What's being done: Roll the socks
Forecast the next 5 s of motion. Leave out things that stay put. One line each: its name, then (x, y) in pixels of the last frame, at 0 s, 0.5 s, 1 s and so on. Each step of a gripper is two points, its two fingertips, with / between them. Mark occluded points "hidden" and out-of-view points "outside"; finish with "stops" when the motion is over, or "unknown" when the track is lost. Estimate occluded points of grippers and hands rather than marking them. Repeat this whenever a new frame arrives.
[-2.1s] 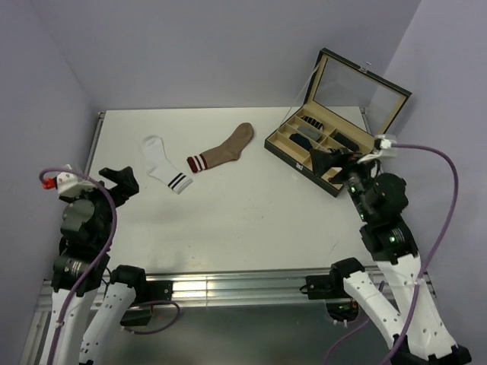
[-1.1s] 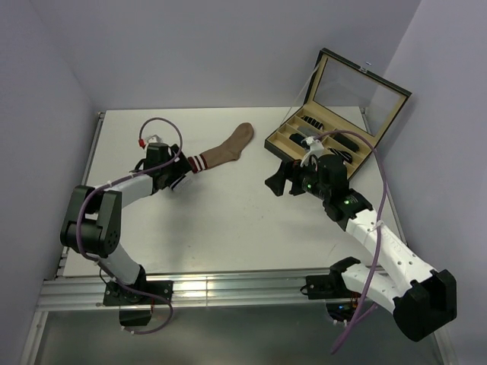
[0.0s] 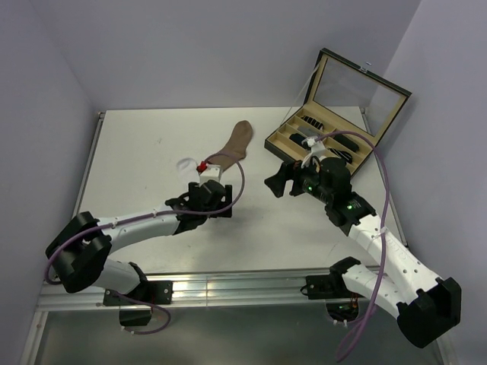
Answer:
white sock with black stripes: (198, 189) (198, 190) (199, 190) (200, 192) (208, 197) stops
robot's left gripper: (206, 203)/(229, 205) (212, 211)/(228, 216) (214, 214)/(227, 219) (222, 216)/(227, 218) (236, 220)/(236, 220) stops
robot's right gripper: (266, 180)/(285, 174) (265, 182)/(285, 176) (265, 183)/(285, 177) (266, 182)/(285, 176) (266, 185)/(286, 178) (258, 197)/(274, 195) (244, 209)/(257, 211) (234, 207)/(244, 211) (230, 206)/(239, 211) (230, 205)/(234, 207) (230, 204)/(235, 206)

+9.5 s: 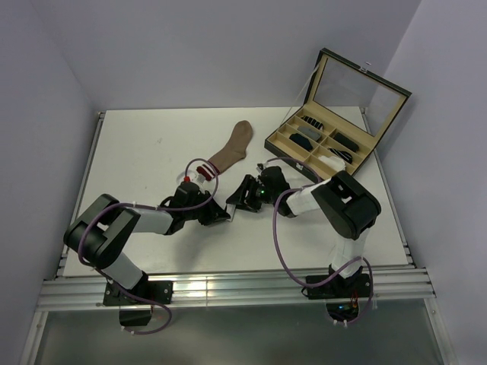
robot's left gripper: (228, 217)/(229, 216) (227, 218)/(228, 217) (227, 218)/(228, 217) (228, 218)/(228, 217) (222, 218)/(228, 213) (222, 211)/(236, 212) (227, 217)/(239, 222) (230, 216)/(239, 221) (230, 216)/(237, 220) (228, 215)/(235, 219) (228, 215)/(233, 218)
robot's right gripper: (227, 201)/(235, 205) (233, 202)/(239, 205) (231, 202)/(237, 206) (232, 205)/(233, 206) stops

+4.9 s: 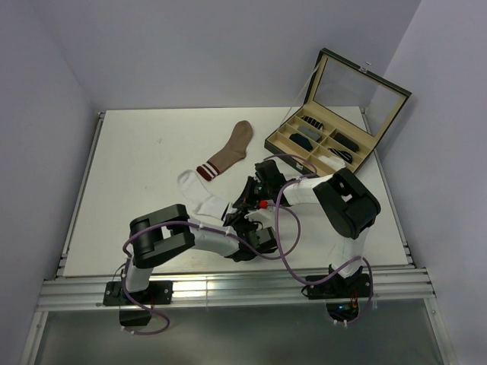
robot's left gripper: (228, 215)/(234, 218) (230, 218)/(231, 219) (231, 217)/(232, 217) (227, 209)/(228, 209) (227, 209)/(228, 209) (225, 210)/(226, 210) (225, 211)/(226, 210) (225, 211)/(226, 210) (218, 205)/(231, 202) (226, 213)/(240, 217) (223, 208)/(236, 213)
robot's right gripper: (235, 207)/(235, 207) (235, 207)/(235, 207) (234, 195)/(243, 199) (237, 197)/(246, 201) (236, 200)/(244, 205) (230, 198)/(238, 203) (227, 200)/(233, 203) (230, 203)/(230, 203) stops

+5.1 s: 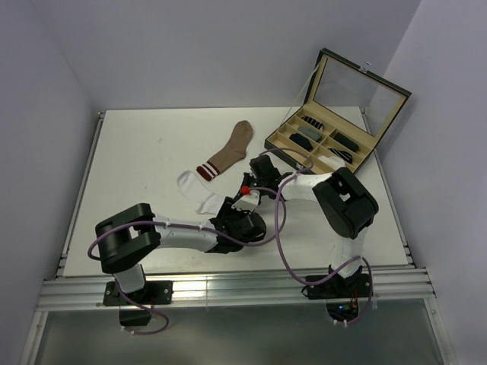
robot's left gripper: (224, 208)/(237, 212) (225, 210)/(236, 215) (227, 211)/(235, 214) (231, 212)/(231, 213) (226, 211)/(227, 211) (223, 209)/(224, 208) (222, 210)/(222, 209) (223, 210)/(224, 210) (224, 211)/(224, 211) (216, 210)/(227, 204) (225, 210)/(241, 214)

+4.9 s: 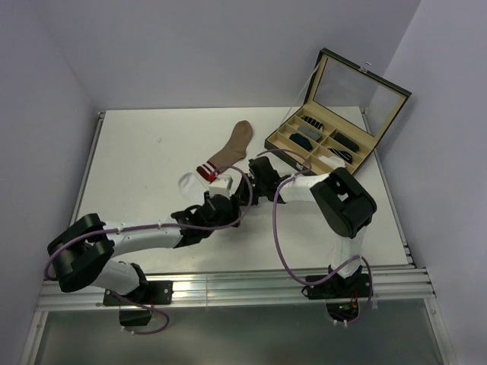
robot's left gripper: (224, 209)/(240, 211) (222, 211)/(236, 217) (223, 210)/(234, 216) (226, 211)/(231, 214) (229, 213)/(229, 213) (225, 208)/(225, 208) (226, 211)/(226, 211) (230, 213)/(230, 213) (230, 214)/(230, 214) (231, 212)/(242, 213) (233, 213)/(244, 216)

